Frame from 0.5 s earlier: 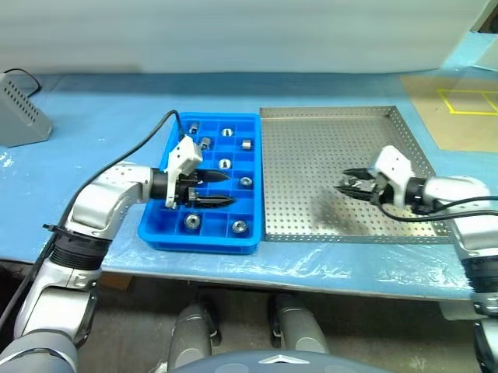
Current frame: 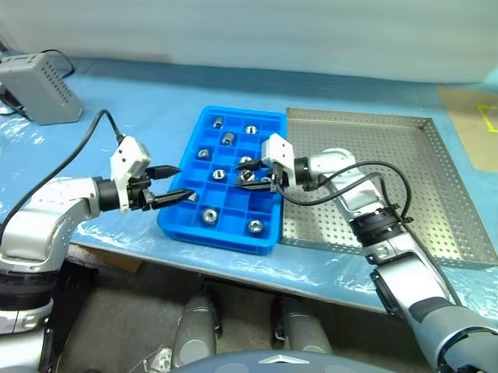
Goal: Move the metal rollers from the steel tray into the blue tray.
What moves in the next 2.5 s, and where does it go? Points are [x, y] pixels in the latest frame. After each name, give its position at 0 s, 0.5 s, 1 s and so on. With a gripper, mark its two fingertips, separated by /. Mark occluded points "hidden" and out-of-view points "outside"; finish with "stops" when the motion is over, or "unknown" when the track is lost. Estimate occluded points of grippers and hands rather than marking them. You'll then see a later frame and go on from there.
metal roller: [247, 176] [244, 191] [240, 201] [232, 201] [225, 202] [226, 202]
left gripper: [181, 170]/[195, 192] [179, 181]/[193, 203] [200, 169]/[214, 190] [229, 157]/[242, 178] [246, 156]/[258, 177] [249, 153]/[261, 175]
right gripper: [233, 168]/[233, 185] [231, 183]/[231, 200] [258, 161]/[252, 183] [308, 140]/[292, 156] [327, 146]/[307, 158] [323, 144]/[303, 157]

